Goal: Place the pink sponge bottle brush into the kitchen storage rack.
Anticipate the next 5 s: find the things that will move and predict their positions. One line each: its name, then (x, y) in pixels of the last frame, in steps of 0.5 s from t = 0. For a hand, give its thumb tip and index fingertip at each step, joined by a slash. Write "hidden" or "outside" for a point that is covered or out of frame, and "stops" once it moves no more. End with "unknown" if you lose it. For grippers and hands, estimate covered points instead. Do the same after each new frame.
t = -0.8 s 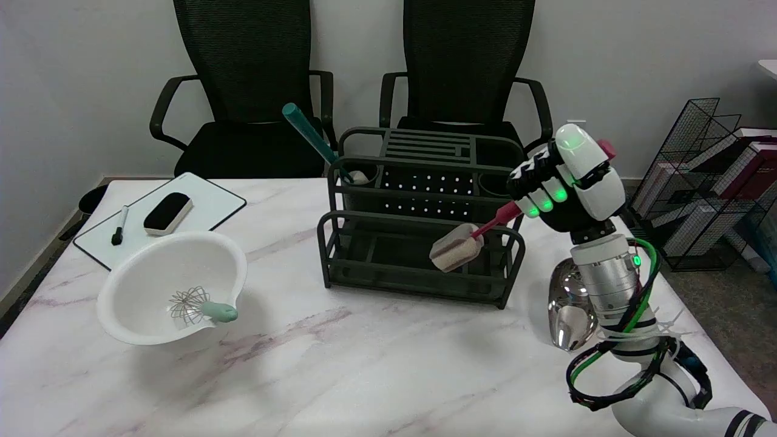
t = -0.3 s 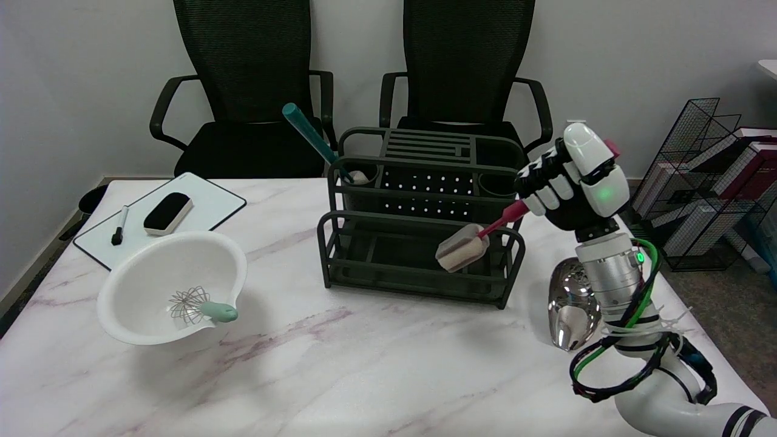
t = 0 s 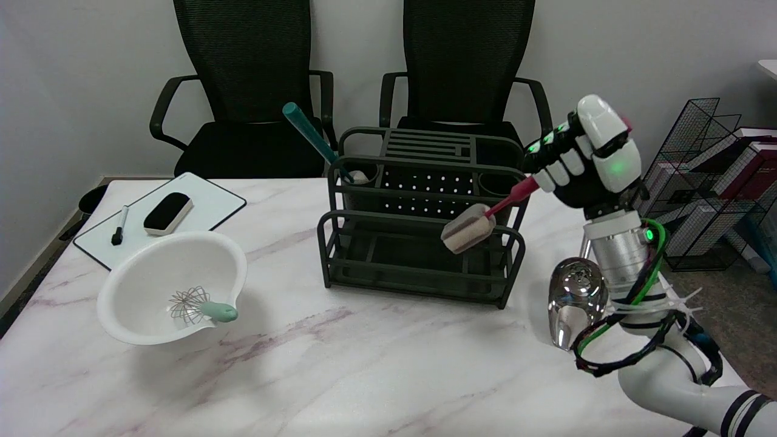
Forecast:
pink sponge bottle brush: (533, 183) (562, 115) (563, 92) (563, 68) (561, 62) (555, 72) (551, 80) (549, 87) (549, 98) (546, 107) (542, 117)
five-fingered robot hand: (588, 103)/(584, 132) (620, 16)/(616, 51) outside outside outside outside (567, 0)/(577, 25) (560, 0)/(571, 32) (558, 12)/(568, 43) (554, 23)/(563, 54) (551, 33)/(559, 64)

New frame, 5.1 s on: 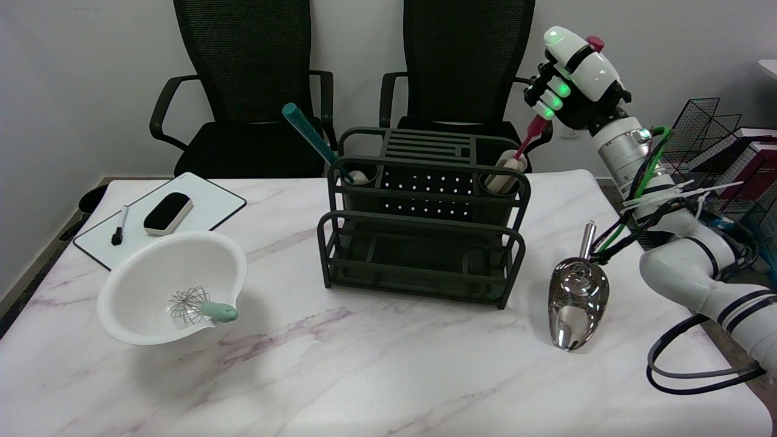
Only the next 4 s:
pink sponge bottle brush: (541, 119) (537, 123) (533, 130) (529, 140) (517, 171) stops
five-fingered robot hand: (550, 35)/(559, 66) (544, 40)/(554, 69) (540, 49)/(546, 78) (537, 58)/(532, 89) (499, 92)/(510, 45) (500, 68)/(523, 27) (542, 73)/(559, 38) (584, 78)/(594, 50) (626, 83)/(630, 62)

